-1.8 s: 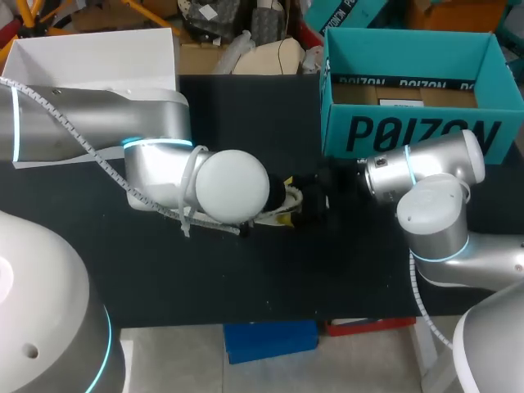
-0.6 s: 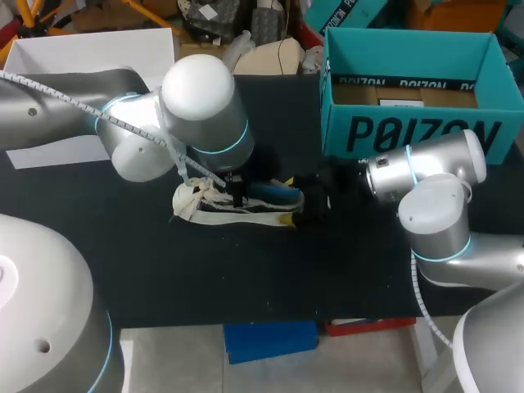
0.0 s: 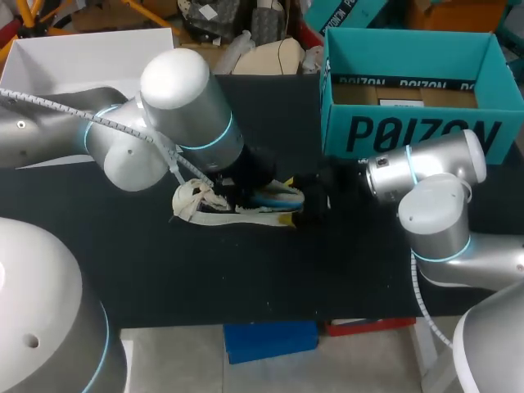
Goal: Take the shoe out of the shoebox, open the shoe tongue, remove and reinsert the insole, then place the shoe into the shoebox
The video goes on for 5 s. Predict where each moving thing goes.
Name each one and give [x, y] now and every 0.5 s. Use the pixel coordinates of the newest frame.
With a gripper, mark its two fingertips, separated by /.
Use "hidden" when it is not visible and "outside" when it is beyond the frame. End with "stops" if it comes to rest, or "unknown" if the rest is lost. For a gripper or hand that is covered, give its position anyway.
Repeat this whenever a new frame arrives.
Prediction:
blue and white insole: [247, 201] [249, 200] [249, 201] [249, 201] [249, 200] [251, 196] [265, 183] [267, 160] [258, 156] [260, 156] [271, 137]
robot's left gripper: [252, 199]/[251, 204] [259, 191]/[257, 206] [268, 193]/[266, 209] [281, 192]/[278, 208] [288, 195]/[288, 202] [289, 196]/[288, 199] [306, 181]/[305, 185] [308, 149]/[307, 153] [292, 142]/[291, 146] [282, 126]/[281, 128] [287, 94]/[286, 97]

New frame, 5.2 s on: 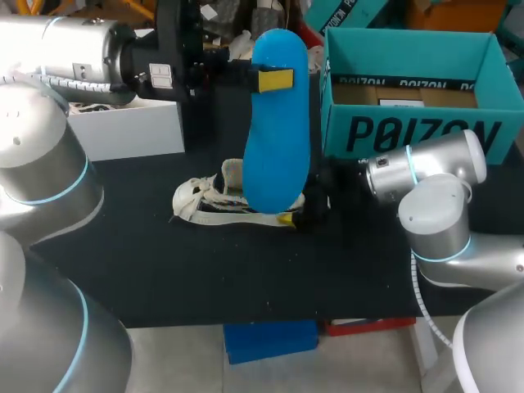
blue and white insole: [278, 124] [300, 99] [308, 90] stops
robot's left gripper: [293, 73]/[292, 75] [317, 39]/[314, 41] [322, 22]/[320, 23] stops
robot's right gripper: [277, 220]/[279, 195] [277, 220]/[279, 195] [277, 220]/[279, 195] [291, 225]/[295, 196] [304, 216]/[309, 187] [295, 203]/[298, 174] [287, 205]/[290, 175] [284, 212]/[288, 182] [282, 214]/[286, 184] [284, 207]/[288, 177] [287, 206]/[291, 175]

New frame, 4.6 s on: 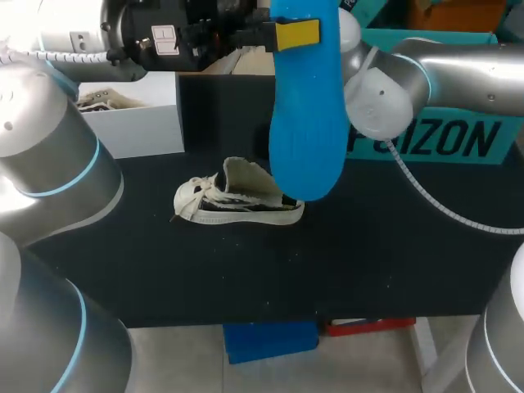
black and white canvas sneaker: [240, 197] [240, 197] [240, 197] [240, 197] [240, 197] [240, 197] [240, 197] [240, 197] [240, 197] [240, 197] [249, 181]
robot's right gripper: [285, 207]/[289, 176] [288, 206]/[292, 175] [293, 211]/[296, 180] [294, 217]/[298, 187] [295, 217]/[300, 187] [293, 204]/[297, 173] [274, 189]/[276, 159] [252, 191]/[255, 161] [246, 195]/[249, 171] [247, 186]/[247, 184] [248, 180]/[248, 179]

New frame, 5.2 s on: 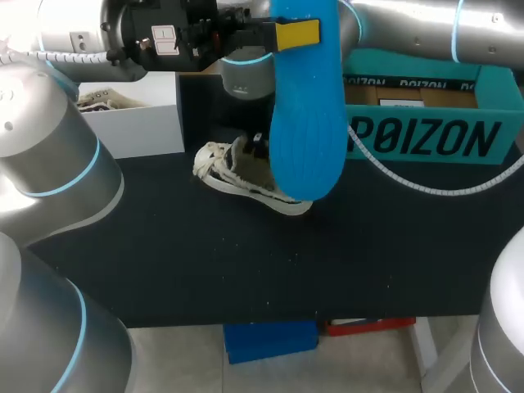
black and white canvas sneaker: [253, 174] [262, 179] [270, 184] [274, 191] [276, 194] stops
blue and white insole: [308, 92] [308, 92] [308, 92] [308, 92] [308, 92] [308, 92] [308, 92] [308, 92] [308, 92] [308, 92] [313, 121]
robot's left gripper: [320, 24]/[319, 26] [320, 24]/[319, 26] [320, 24]/[319, 26] [320, 24]/[319, 26] [320, 24]/[319, 26] [320, 24]/[319, 26] [320, 24]/[319, 26] [320, 24]/[319, 26] [320, 24]/[319, 26] [320, 24]/[319, 26] [326, 52]/[324, 55]
robot's right gripper: [261, 166]/[261, 166] [281, 169]/[282, 168] [279, 174]/[280, 174] [288, 191]/[289, 191] [285, 194]/[296, 196] [264, 163]/[303, 173] [271, 160]/[307, 175] [276, 144]/[304, 167] [283, 136]/[301, 163] [291, 131]/[298, 160] [293, 134]/[297, 162]

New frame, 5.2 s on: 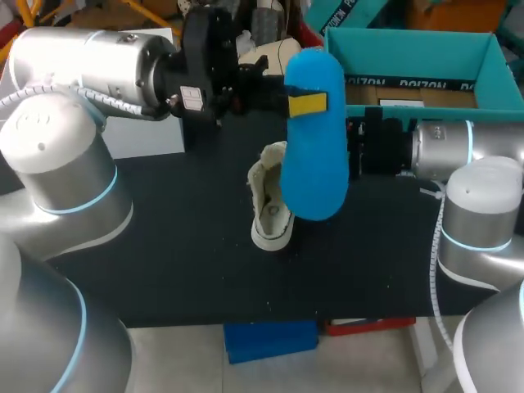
blue and white insole: [315, 135] [308, 154] [301, 174] [283, 199] [269, 217] [270, 216] [268, 215] [261, 206] [256, 219] [259, 199] [261, 179]
robot's left gripper: [329, 88]/[327, 91] [323, 119]/[321, 123] [321, 139]/[320, 144] [280, 195]/[278, 200] [274, 203]/[273, 208] [277, 226]/[276, 231] [278, 236]/[277, 240] [278, 243]/[277, 245] [274, 258]/[274, 260] [271, 232]/[271, 234] [274, 216]/[274, 217]

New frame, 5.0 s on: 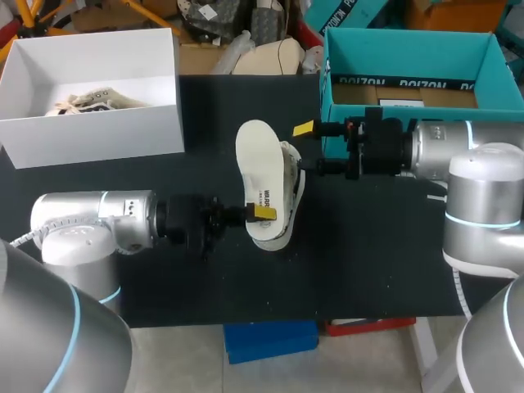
robot's left gripper: [274, 216]/[274, 217] [274, 216]/[274, 217] [274, 216]/[274, 217] [274, 216]/[274, 217] [274, 216]/[274, 217] [273, 216]/[273, 218] [245, 204]/[237, 216] [246, 174]/[225, 184] [271, 148]/[243, 158] [275, 147]/[240, 155] [280, 148]/[238, 158]
robot's right gripper: [293, 134]/[297, 162] [292, 136]/[296, 164] [274, 150]/[279, 172] [258, 160]/[262, 174] [253, 166]/[255, 173] stops

